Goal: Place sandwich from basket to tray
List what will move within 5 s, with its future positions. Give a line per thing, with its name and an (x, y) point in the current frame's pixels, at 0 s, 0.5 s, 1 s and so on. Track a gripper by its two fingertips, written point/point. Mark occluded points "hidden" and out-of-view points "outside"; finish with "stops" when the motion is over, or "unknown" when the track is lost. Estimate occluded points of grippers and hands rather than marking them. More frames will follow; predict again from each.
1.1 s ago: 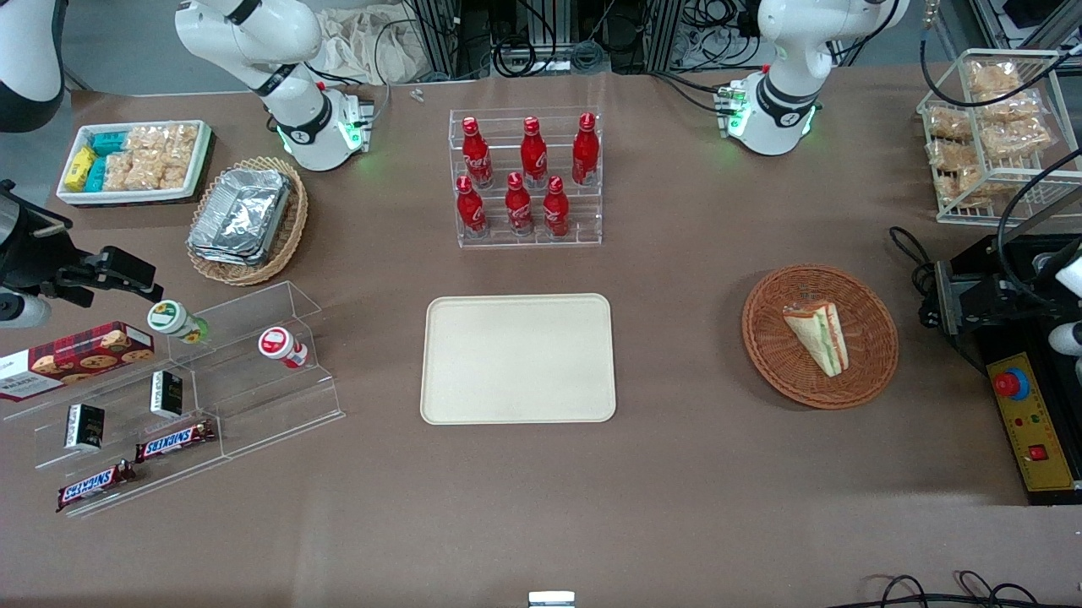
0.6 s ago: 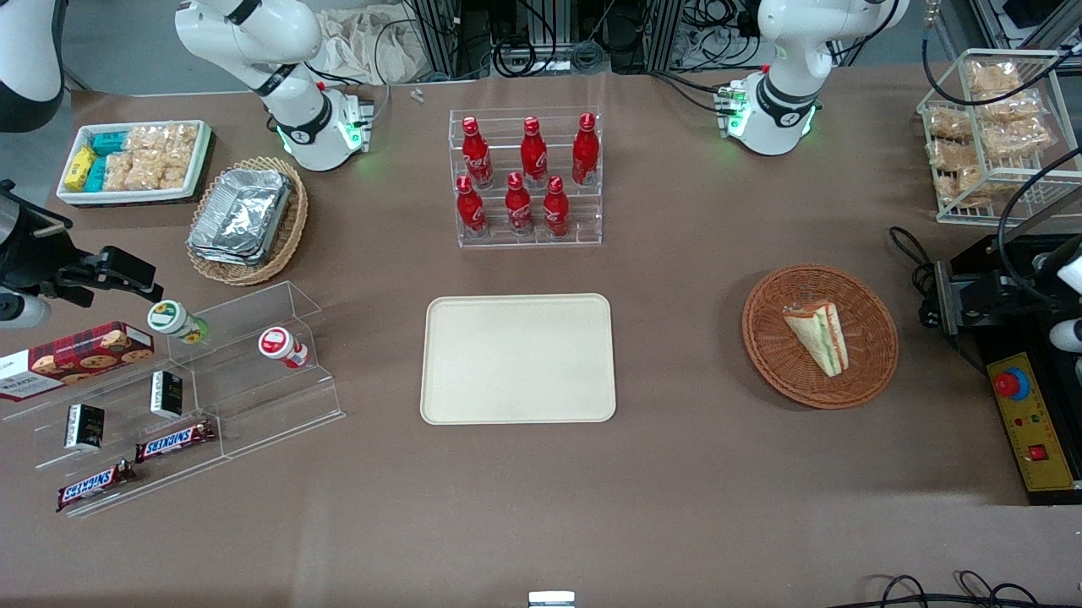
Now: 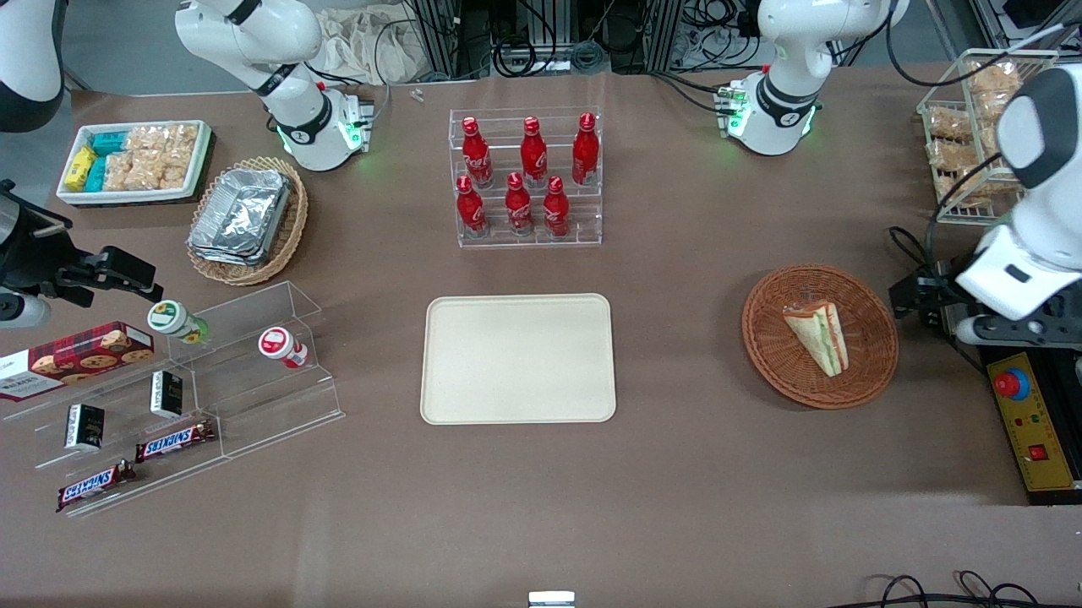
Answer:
wrapped triangular sandwich: (820, 334) (820, 334) (820, 334) (820, 334) (820, 335) (818, 336) (831, 325) (783, 333) (724, 345) (664, 356) (605, 370)
gripper: (895, 314)/(960, 315) (840, 316)/(894, 307) (804, 328)/(851, 315) (809, 332)/(852, 317) (804, 341)/(845, 325) (806, 339)/(829, 329) (822, 324)/(831, 320) (858, 323)/(867, 320) (777, 314)/(786, 314) (659, 324)/(668, 326) (598, 343)/(605, 345)

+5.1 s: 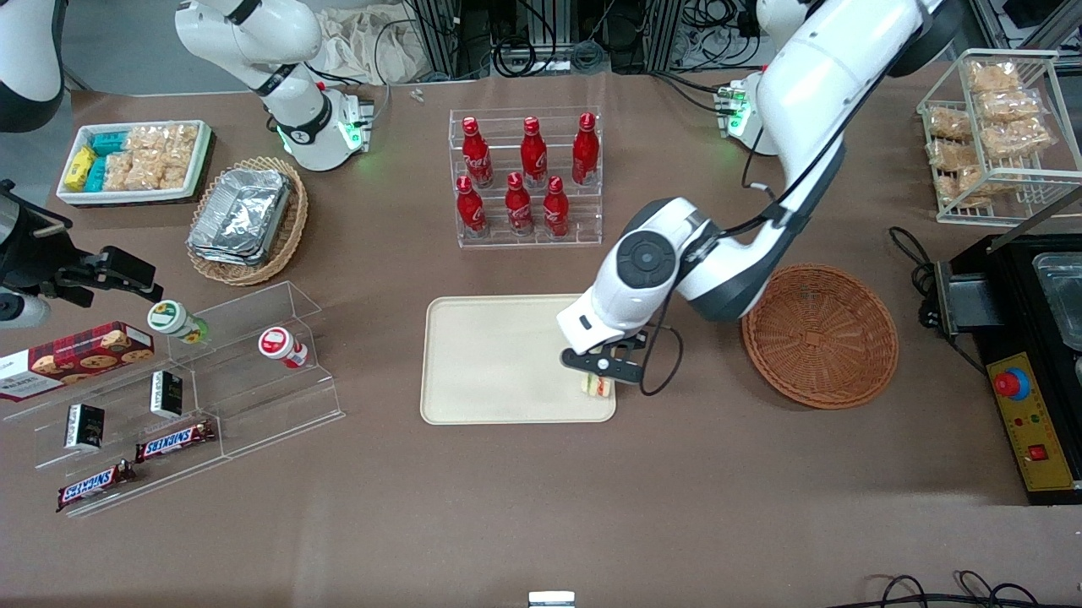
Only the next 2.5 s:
gripper: (593, 346)/(600, 348) (587, 353)/(594, 355) (588, 360)/(624, 366) (705, 327)/(766, 336) (870, 318)/(941, 332) (945, 320)/(1018, 331)

